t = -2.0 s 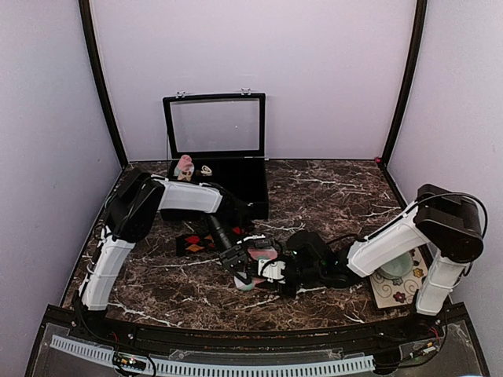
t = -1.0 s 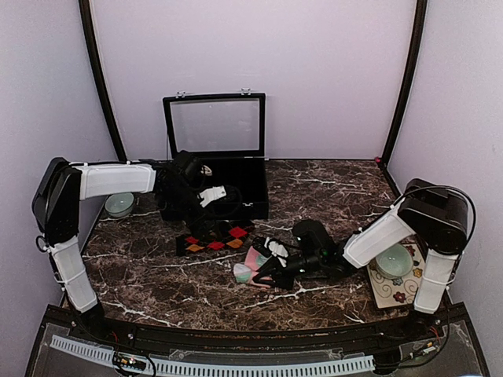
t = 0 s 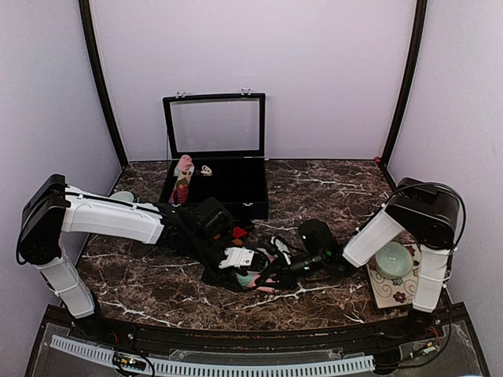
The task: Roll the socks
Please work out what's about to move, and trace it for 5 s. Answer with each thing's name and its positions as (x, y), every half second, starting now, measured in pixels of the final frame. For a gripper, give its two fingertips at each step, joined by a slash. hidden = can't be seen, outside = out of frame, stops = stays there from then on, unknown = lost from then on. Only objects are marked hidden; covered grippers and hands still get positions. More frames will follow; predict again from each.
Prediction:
pink and mint sock: (257, 272) (261, 271) (264, 270) (270, 267) (273, 265) (273, 264) (273, 264) (268, 262) (256, 259) (250, 261) (246, 268)
left gripper: (238, 291)/(246, 284) (247, 284)/(253, 279) (254, 278)/(259, 273) (260, 276)/(265, 272) (264, 274)/(269, 271) (265, 273)/(270, 270) (265, 272)/(269, 269) (260, 270)/(264, 267) (242, 269)/(247, 266) (221, 273)/(227, 270) (217, 269)/(224, 267)
right gripper: (255, 284)/(259, 277) (257, 285)/(261, 278) (261, 287)/(265, 280) (295, 275)/(287, 257) (309, 277)/(299, 248) (286, 293)/(284, 264) (271, 291)/(264, 271) (266, 281)/(259, 264) (255, 271)/(254, 256) (249, 270)/(251, 261) (244, 276)/(247, 270)

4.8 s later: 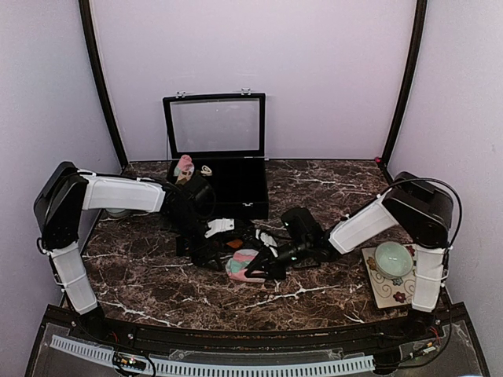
left gripper: (215, 269)/(222, 268) (219, 267)/(226, 264) (225, 273)/(231, 267) (231, 281)/(237, 271) (237, 290)/(242, 276) (240, 282)/(244, 275) (244, 279)/(248, 274) (250, 278)/(254, 274) (249, 275)/(254, 272) (247, 271)/(252, 269) (244, 272)/(249, 269)
right gripper: (244, 275)/(248, 269) (244, 277)/(246, 272) (244, 277)/(246, 271) (244, 275)/(247, 270) (244, 273)/(248, 268) (245, 273)/(248, 267) (249, 272)/(252, 266) (263, 269)/(263, 262) (307, 272)/(295, 259) (312, 281)/(296, 260) (264, 287)/(256, 270)

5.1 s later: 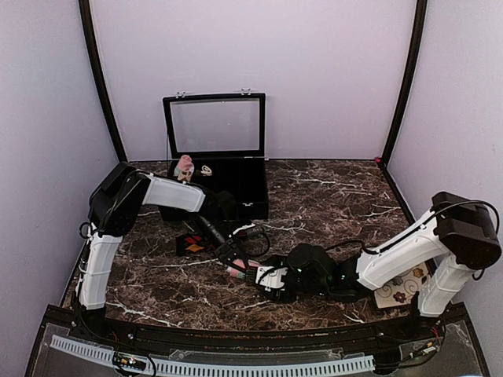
pink and mint sock: (248, 269) (244, 269) (239, 267) (237, 266) (237, 265) (234, 273) hidden hidden (227, 230) (224, 226) (217, 218)
left gripper: (244, 273)/(248, 269) (237, 271)/(244, 266) (232, 272)/(237, 268) (218, 262)/(223, 255) (222, 270)/(227, 261) (222, 281)/(231, 274) (221, 283)/(233, 276) (220, 281)/(235, 275) (218, 253)/(228, 248) (214, 233)/(221, 229) (208, 221)/(214, 217)
right gripper: (256, 287)/(250, 271) (247, 287)/(237, 272) (246, 274)/(239, 257) (243, 271)/(241, 258) (242, 268)/(243, 259) (239, 274)/(240, 267) (238, 274)/(240, 267) (238, 270)/(240, 264) (233, 248)/(235, 241) (227, 232)/(230, 225) (222, 223)/(225, 217)

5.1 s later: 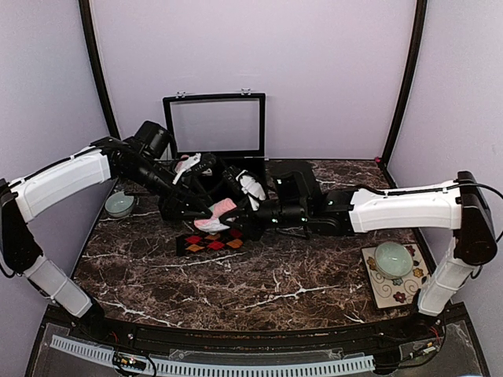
pink and mint sock: (215, 216) (218, 199) (220, 179) (204, 186) (196, 194) (196, 200) (197, 206) (200, 209) (199, 202) (197, 203) (193, 203)
left gripper: (207, 218)/(212, 214) (182, 209)/(186, 199) (158, 211)/(163, 206) (178, 196)/(183, 191) (187, 199)/(193, 195) (187, 208)/(193, 204) (189, 214)/(195, 209) (192, 215)/(198, 210) (190, 207)/(196, 203) (194, 207)/(200, 202) (196, 201)/(202, 197)
right gripper: (220, 221)/(223, 214) (220, 204)/(222, 197) (219, 186)/(221, 178) (205, 190)/(208, 183) (199, 197)/(203, 191) (198, 204)/(202, 197) (200, 210)/(204, 203) (203, 213)/(206, 207) (202, 207)/(206, 201) (199, 207)/(203, 201) (196, 207)/(201, 202)

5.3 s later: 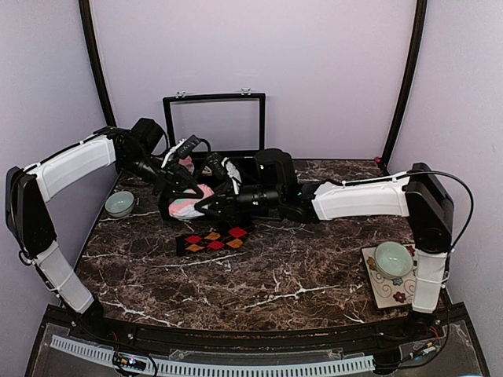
pink and mint sock: (191, 203) (199, 186) (206, 174) stops
left gripper: (198, 197)/(204, 193) (205, 182)/(210, 178) (207, 170)/(214, 165) (209, 170)/(215, 166) (207, 172)/(214, 167) (208, 179)/(215, 176) (210, 182)/(216, 178) (210, 182)/(217, 178) (210, 182)/(217, 178) (208, 184)/(216, 179) (203, 182)/(215, 176)
right gripper: (194, 207)/(199, 202) (239, 193)/(226, 175) (274, 206)/(263, 183) (277, 209)/(267, 186) (279, 209)/(269, 186) (280, 207)/(270, 184) (282, 207)/(272, 184) (285, 209)/(274, 186) stops

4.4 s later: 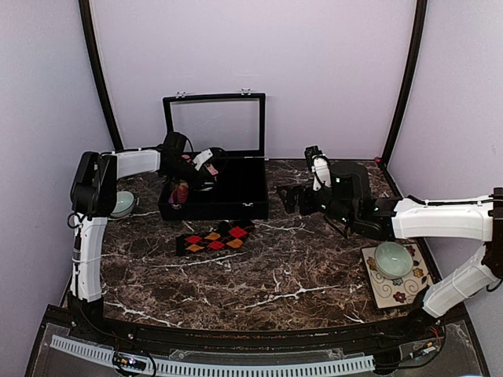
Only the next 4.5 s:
black argyle sock: (215, 240) (215, 240) (215, 240) (215, 240) (221, 245) (232, 259) (233, 268) stops
left gripper: (208, 184)/(215, 180) (207, 183)/(218, 177) (174, 176)/(188, 167) (177, 232)/(192, 229) (190, 256)/(196, 252) (207, 286)/(214, 282) (210, 286)/(220, 280) (182, 246)/(192, 241) (170, 252)/(185, 247) (174, 268)/(187, 266)
right gripper: (288, 212)/(277, 188) (290, 210)/(280, 186) (253, 218)/(243, 199) (232, 243)/(219, 226) (240, 246)/(228, 232) (260, 255)/(253, 241) (272, 277)/(262, 259) (243, 305)/(236, 278) (220, 305)/(209, 285) (223, 302)/(213, 280)

